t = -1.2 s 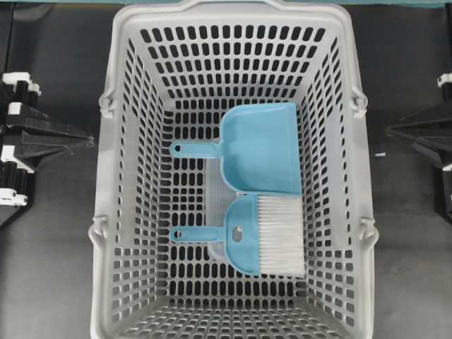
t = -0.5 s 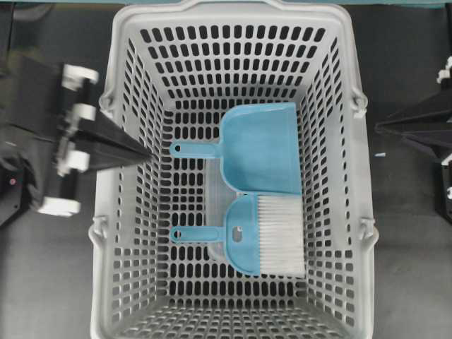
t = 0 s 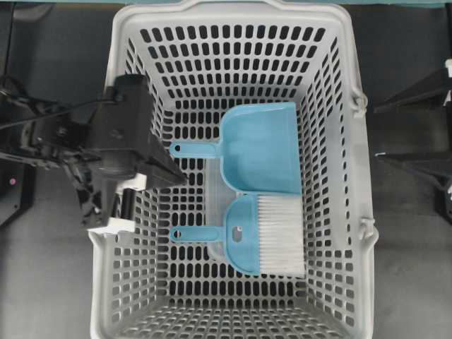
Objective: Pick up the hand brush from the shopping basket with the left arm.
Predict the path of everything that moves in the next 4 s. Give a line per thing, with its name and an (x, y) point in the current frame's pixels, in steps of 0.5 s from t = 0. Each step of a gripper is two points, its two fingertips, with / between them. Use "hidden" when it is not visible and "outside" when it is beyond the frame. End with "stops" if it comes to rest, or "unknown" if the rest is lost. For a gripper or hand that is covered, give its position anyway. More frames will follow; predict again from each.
robot's left gripper: (185, 179)/(184, 184) (194, 174)/(189, 231) (200, 207)/(199, 260) (196, 212)/(195, 261) (199, 211)/(198, 259) (203, 219)/(203, 254) (204, 228)/(203, 245) (210, 230)/(208, 248) (213, 202)/(212, 224)

